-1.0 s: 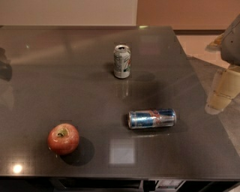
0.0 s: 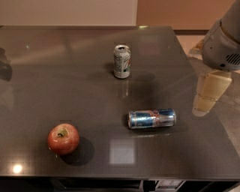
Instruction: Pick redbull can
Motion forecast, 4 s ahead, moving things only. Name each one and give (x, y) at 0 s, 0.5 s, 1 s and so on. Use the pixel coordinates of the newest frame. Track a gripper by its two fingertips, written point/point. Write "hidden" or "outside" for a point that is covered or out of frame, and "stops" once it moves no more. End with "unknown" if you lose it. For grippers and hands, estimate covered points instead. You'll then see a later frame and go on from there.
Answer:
blue and silver Red Bull can: (152, 119) (152, 119) (152, 119) (152, 119) (152, 119) (153, 118) (155, 114) (157, 99) (156, 85)
robot gripper: (199, 114)/(190, 53) (184, 124)/(171, 65) (174, 138)/(157, 81) (167, 145)/(151, 91) (160, 144)/(147, 100) (157, 130)/(149, 110) (158, 121)/(151, 106) (161, 106)/(152, 91) (162, 93)/(151, 77)

